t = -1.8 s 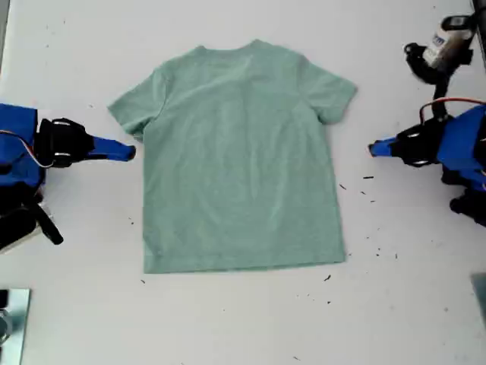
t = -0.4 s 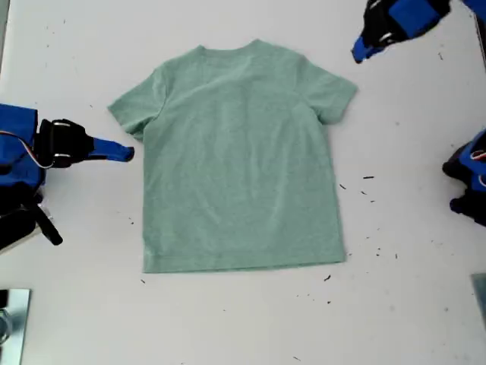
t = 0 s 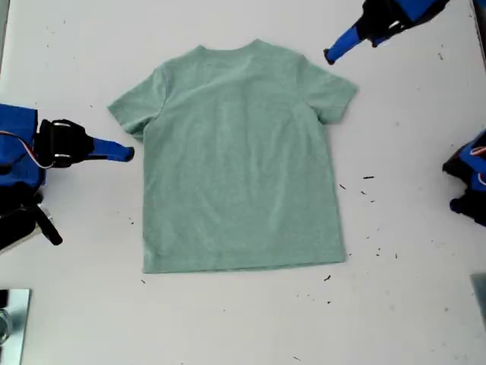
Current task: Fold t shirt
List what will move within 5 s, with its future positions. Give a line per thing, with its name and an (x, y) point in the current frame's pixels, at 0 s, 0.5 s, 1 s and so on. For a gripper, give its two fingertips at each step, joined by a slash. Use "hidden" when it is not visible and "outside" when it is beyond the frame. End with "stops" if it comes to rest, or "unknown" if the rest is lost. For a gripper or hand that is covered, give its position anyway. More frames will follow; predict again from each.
green t-shirt: (237, 155) (247, 149) (254, 145) (253, 149) (248, 154) (248, 154) (248, 154) (248, 154) (248, 154) (248, 154) (240, 151)
robot's left gripper: (132, 160)/(132, 160) (132, 160)/(132, 160) (132, 160)/(132, 160) (132, 160)/(132, 160) (132, 160)/(132, 160) (132, 160)/(132, 160) (132, 156)/(132, 156) (122, 92)/(122, 92) (141, 63)/(155, 64) (144, 77)/(168, 79) (152, 79)/(153, 79)
robot's right gripper: (373, 34)/(338, 47) (364, 76)/(336, 86) (361, 71)/(360, 72) (314, 57)/(312, 57) (256, 101)/(235, 109) (330, 80)/(318, 84) (385, 137)/(382, 137) (385, 138)/(383, 138) (383, 135)/(380, 136) stops

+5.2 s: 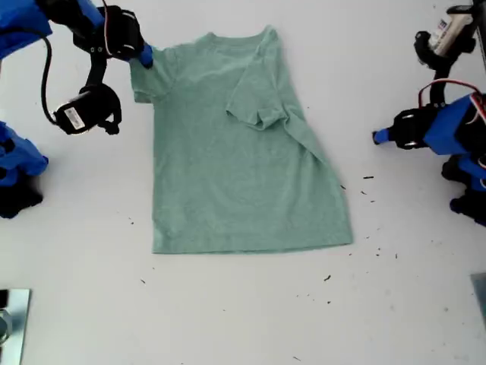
green t-shirt: (235, 148) (249, 160) (250, 161) (250, 161) (250, 161) (250, 161) (252, 162) (260, 165) (249, 160) stops
robot's left gripper: (152, 58)/(152, 58) (250, 107)/(254, 109) (192, 47)/(200, 48) (136, 144)/(136, 144) stops
robot's right gripper: (381, 134)/(379, 134) (382, 134)/(379, 134) (382, 134)/(379, 134) (382, 137)/(379, 137) (361, 163)/(358, 165) (359, 189)/(335, 204) (341, 200)/(337, 203) (347, 194)/(346, 194) (277, 203)/(276, 204) (273, 210)/(250, 224) (345, 146)/(338, 149)

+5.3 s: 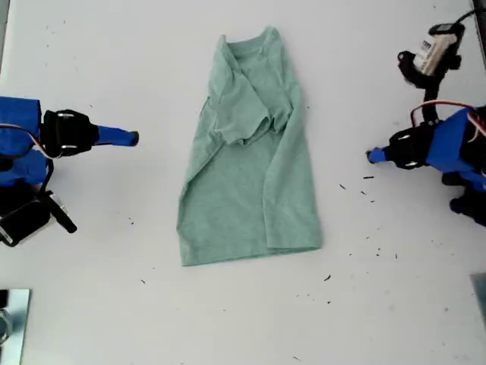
green t-shirt: (249, 160) (249, 160) (249, 160) (248, 161) (233, 169) (239, 161) stops
robot's left gripper: (137, 144)/(137, 144) (141, 207)/(142, 207) (170, 228)/(193, 238) (178, 206)/(198, 211) (176, 202)/(177, 202) (238, 205)/(245, 207) (235, 215)/(246, 220) (168, 176)/(174, 177) (123, 194)/(124, 194) (128, 183)/(128, 183) (173, 229)/(176, 230)
robot's right gripper: (376, 153)/(373, 154) (374, 152)/(372, 152) (373, 150)/(370, 150) (372, 151)/(370, 152) (371, 151)/(369, 152) (372, 151)/(369, 152) (371, 151)/(369, 151) (371, 151)/(369, 151) (371, 151)/(369, 151) (372, 151)/(370, 152) (338, 188)/(324, 196)

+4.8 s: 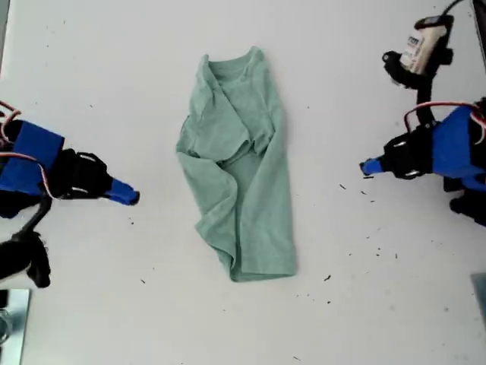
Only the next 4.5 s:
green t-shirt: (239, 164) (239, 164) (239, 164) (238, 167) (235, 171) (225, 152) (220, 115) stops
robot's left gripper: (134, 199)/(135, 199) (198, 263)/(219, 275) (207, 251)/(231, 261) (224, 242)/(228, 244) (222, 287)/(222, 287) (244, 224)/(245, 224) (211, 68)/(232, 65) (157, 63)/(173, 55) (131, 129)/(131, 129) (132, 145)/(136, 142)
robot's right gripper: (369, 162)/(366, 163) (316, 224)/(284, 246) (299, 234)/(268, 255) (286, 242)/(284, 244) (278, 252)/(276, 254) (246, 171)/(244, 173) (263, 55)/(247, 61) (341, 43)/(329, 46) (377, 138)/(374, 138) (378, 138)/(376, 138)

